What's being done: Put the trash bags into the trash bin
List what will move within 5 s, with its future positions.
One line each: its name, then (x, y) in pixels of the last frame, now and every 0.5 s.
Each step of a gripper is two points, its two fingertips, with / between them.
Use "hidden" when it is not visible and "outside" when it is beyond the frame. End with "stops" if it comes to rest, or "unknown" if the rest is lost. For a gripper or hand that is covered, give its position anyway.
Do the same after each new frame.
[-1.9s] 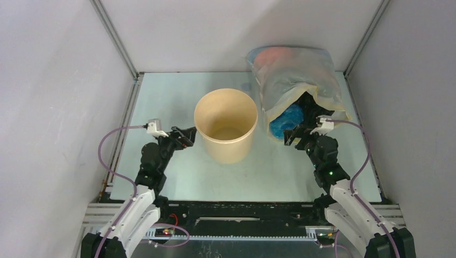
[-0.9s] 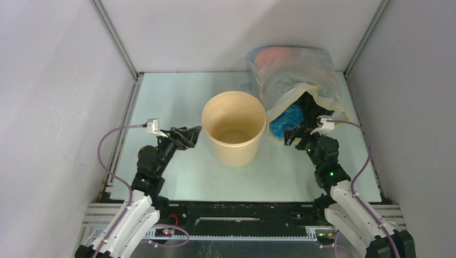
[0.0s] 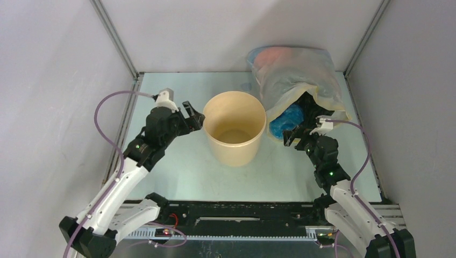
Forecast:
cream plastic trash bin: (234, 128) (232, 128) (230, 116) (228, 102) stops
robot's left gripper: (186, 120)/(203, 116) (194, 116)/(202, 116) (199, 99)/(199, 99) (199, 80)/(203, 79) (188, 89)/(205, 85) (195, 115)/(210, 113) (195, 124)/(208, 125) (197, 134)/(210, 137) (196, 131)/(209, 134) stops
robot's right gripper: (284, 130)/(301, 132) (283, 131)/(300, 133) (282, 131)/(300, 133) (282, 131)/(300, 133) (289, 129)/(306, 133) (292, 128)/(304, 135) (291, 117)/(298, 126) (289, 112)/(289, 112) (297, 115)/(297, 115) (290, 117)/(301, 129) (288, 115)/(288, 115)

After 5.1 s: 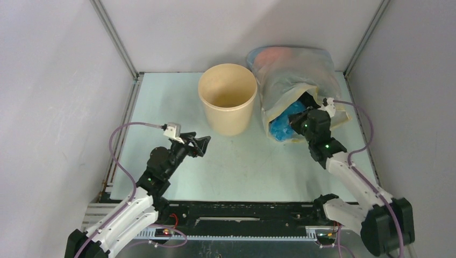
blue plastic trash bag: (287, 120) (257, 156) (228, 171) (225, 172) (226, 172) (229, 167) (234, 157) stops
robot's left gripper: (196, 132)/(209, 136) (195, 133)/(209, 137) (198, 135)/(211, 139) (200, 137)/(214, 141) (209, 151)/(222, 157) (214, 160)/(215, 160) (208, 150)/(208, 150) (207, 153)/(207, 153) (210, 155)/(210, 155) (212, 155)/(212, 155) (215, 158)/(215, 158)
robot's right gripper: (290, 115)/(290, 115) (253, 148)/(253, 148) (253, 157)/(266, 153) (239, 180)/(251, 171) (232, 171)/(245, 164) (241, 165)/(241, 165) (272, 153)/(272, 153) (262, 153)/(274, 150) (250, 146)/(265, 144) (261, 147)/(273, 154) (254, 153)/(261, 157)

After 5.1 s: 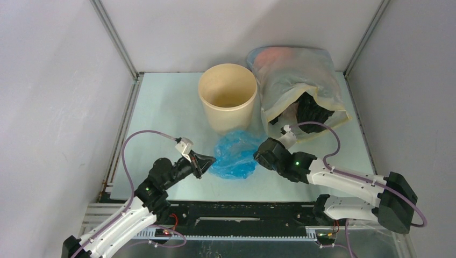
blue plastic trash bag: (236, 154) (236, 155) (235, 156) (237, 157) (239, 160) (246, 165) (249, 167) (249, 167) (246, 162) (239, 144) (229, 117)
robot's left gripper: (215, 158)/(215, 158) (209, 153)/(219, 161) (195, 145)/(211, 147) (209, 139)/(226, 142) (209, 141)/(209, 141) (198, 139)/(212, 141) (215, 146)/(230, 149) (221, 152)/(232, 155) (215, 152)/(215, 152) (205, 133)/(205, 133) (182, 94)/(182, 94)
robot's right gripper: (255, 154)/(260, 157) (257, 157)/(257, 157) (256, 169)/(256, 169) (257, 173)/(257, 173) (265, 167)/(265, 167) (270, 161)/(275, 160) (277, 146)/(294, 146) (276, 149)/(278, 148) (278, 145)/(278, 145) (275, 129)/(275, 129) (273, 100)/(273, 100)

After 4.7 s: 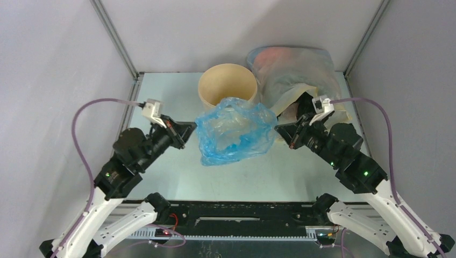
blue plastic trash bag: (235, 131) (225, 104) (219, 84) (222, 77) (223, 73) (219, 74) (215, 75) (215, 77) (216, 77) (216, 79) (216, 81)
robot's left gripper: (197, 123)/(197, 123) (178, 79)/(178, 79) (170, 46)/(170, 46) (192, 60)/(192, 60) (184, 67)/(184, 67) (172, 70)/(172, 70) (171, 68)/(171, 68) (176, 68)/(176, 68) stops
robot's right gripper: (275, 126)/(275, 126) (277, 84)/(277, 84) (270, 47)/(270, 47) (260, 67)/(260, 67) (262, 76)/(262, 76) (239, 82)/(239, 82) (247, 80)/(264, 80) (240, 79)/(263, 72) (238, 76)/(258, 64) (236, 74)/(239, 72) (230, 88)/(230, 88)

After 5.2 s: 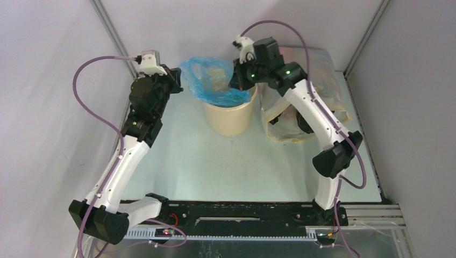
blue plastic trash bag: (217, 82) (222, 84) (224, 88) (223, 90) (225, 90) (223, 91) (222, 88) stops
robot's left gripper: (179, 69)/(179, 69) (174, 68)/(174, 68) (178, 73)/(178, 73) (181, 74)/(181, 74) (184, 78)/(184, 78) (179, 78)/(179, 78) stops
robot's right gripper: (230, 85)/(230, 85) (242, 80)/(242, 80) (245, 92)/(255, 92) (250, 112)/(264, 111) (255, 107)/(255, 107) (257, 112)/(267, 112) (247, 107)/(264, 100) (238, 114)/(255, 107) (220, 108)/(231, 100) (218, 109)/(224, 103) (222, 105)/(222, 105)

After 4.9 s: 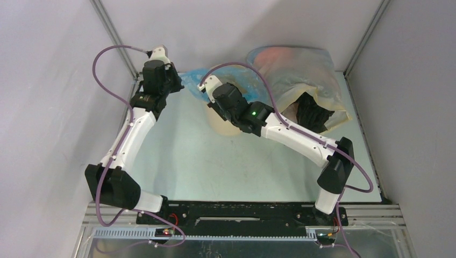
cream plastic trash bin: (228, 99) (228, 99) (228, 99) (228, 99) (228, 99) (228, 99) (228, 99) (228, 99) (227, 100) (225, 101) (221, 108)
blue plastic trash bag: (225, 87) (224, 90) (225, 91) (226, 92) (225, 93) (223, 94) (225, 94) (226, 94) (227, 94) (225, 96) (221, 100)
robot's left gripper: (180, 78)/(180, 78) (181, 79)/(181, 79) (182, 82)/(182, 82) (183, 83)/(183, 83) (185, 85)/(185, 85) (186, 86)/(186, 86) (186, 86)/(186, 86) (188, 89)/(188, 89) (199, 92)/(199, 92) (202, 91)/(202, 91) (205, 88)/(205, 88)
robot's right gripper: (223, 104)/(223, 104) (221, 109)/(221, 109) (225, 107)/(225, 107) (225, 119)/(225, 119) (228, 119)/(234, 114) (249, 97)/(265, 92) (260, 93)/(262, 93) (260, 97)/(260, 97) (258, 85)/(258, 85) (252, 98)/(252, 98) (245, 117)/(245, 117)

